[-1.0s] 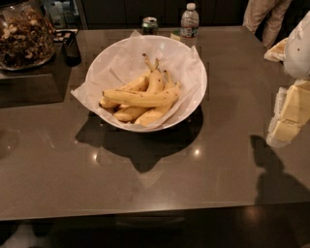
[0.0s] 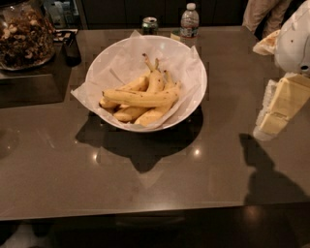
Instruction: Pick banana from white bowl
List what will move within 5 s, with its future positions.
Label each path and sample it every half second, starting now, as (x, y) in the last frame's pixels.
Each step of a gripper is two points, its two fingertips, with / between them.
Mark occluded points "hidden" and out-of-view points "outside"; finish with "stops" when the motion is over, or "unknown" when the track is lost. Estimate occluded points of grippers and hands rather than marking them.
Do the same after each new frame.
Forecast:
robot gripper: (260, 137)/(255, 49) (225, 119)/(218, 39) (193, 103)/(181, 31) (188, 102)/(180, 32) (172, 100)/(169, 37) (162, 97)/(160, 47) (154, 95)/(152, 56) (147, 99)/(145, 63) (139, 103)/(137, 67) (134, 106)/(132, 71) (133, 108)/(133, 76)

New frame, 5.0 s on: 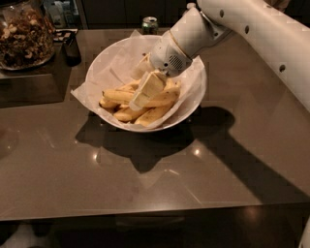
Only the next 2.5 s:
yellow banana: (141, 98) (141, 98) (141, 97) (142, 94) (145, 86) (149, 74)
robot gripper: (133, 108)/(133, 76) (133, 107)/(133, 80) (133, 107)/(134, 85) (135, 104)/(136, 85) (139, 95)/(140, 76) (147, 86)/(147, 64)

